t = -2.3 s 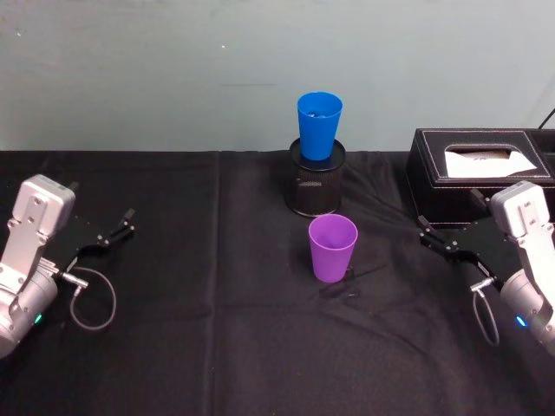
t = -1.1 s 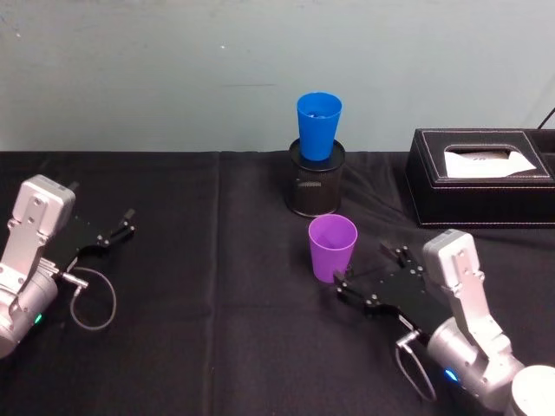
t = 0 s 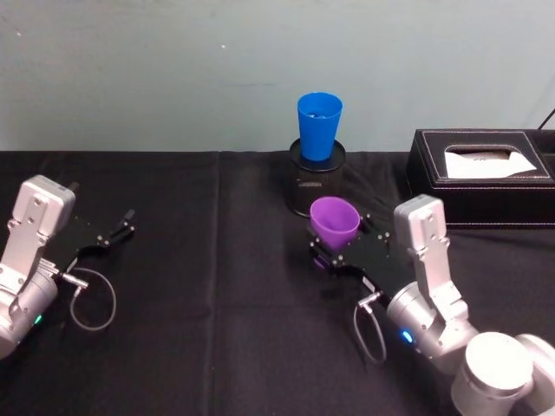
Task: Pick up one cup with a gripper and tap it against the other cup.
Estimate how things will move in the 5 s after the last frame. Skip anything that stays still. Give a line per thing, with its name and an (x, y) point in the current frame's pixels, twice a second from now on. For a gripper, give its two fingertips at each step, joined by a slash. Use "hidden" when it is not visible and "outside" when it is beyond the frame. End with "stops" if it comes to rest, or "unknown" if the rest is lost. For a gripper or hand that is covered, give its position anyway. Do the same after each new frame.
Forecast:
purple plastic cup: (333, 231) (341, 217) (349, 204) stops
robot's right gripper: (311, 229)/(345, 211) (326, 201)/(361, 183) stops

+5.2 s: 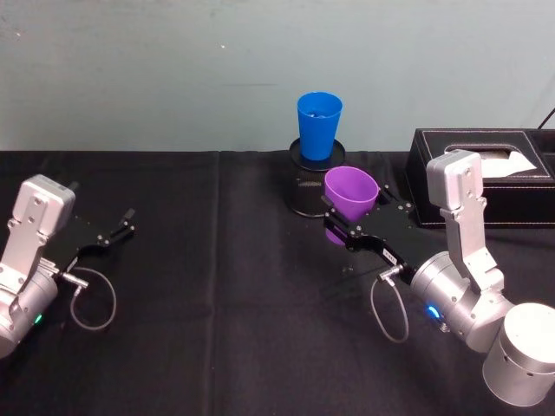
purple plastic cup: (349, 204) (349, 204) (349, 204) (349, 204) (349, 204) (349, 204) (349, 204) (349, 204) (349, 204) (342, 183) (330, 166)
robot's right gripper: (325, 201)/(361, 184) (325, 201)/(361, 184) (325, 201)/(361, 184) (325, 201)/(361, 184) (325, 201)/(361, 184) (325, 201)/(361, 184) (325, 201)/(361, 184) (325, 201)/(361, 184) (325, 201)/(361, 184) (321, 180)/(356, 163) (305, 160)/(339, 146)

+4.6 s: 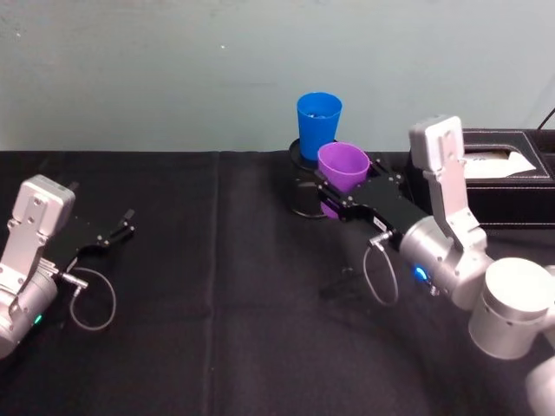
purple plastic cup: (341, 179) (328, 163) (327, 153) stops
robot's right gripper: (318, 174)/(353, 158) (304, 159)/(338, 144) (307, 148)/(340, 135) stops

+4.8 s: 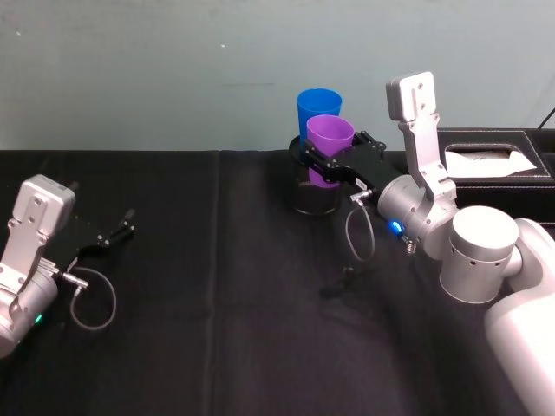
purple plastic cup: (329, 150) (329, 150) (329, 150) (329, 150) (329, 150) (329, 150) (329, 150) (326, 179) (324, 235) (329, 253) (330, 257)
robot's right gripper: (307, 144)/(341, 132) (307, 144)/(341, 132) (307, 144)/(341, 132) (307, 144)/(341, 132) (307, 144)/(341, 132) (307, 144)/(341, 132) (307, 144)/(341, 132) (306, 170)/(340, 156) (303, 237)/(338, 219) (304, 249)/(346, 230) (351, 197)/(408, 179)

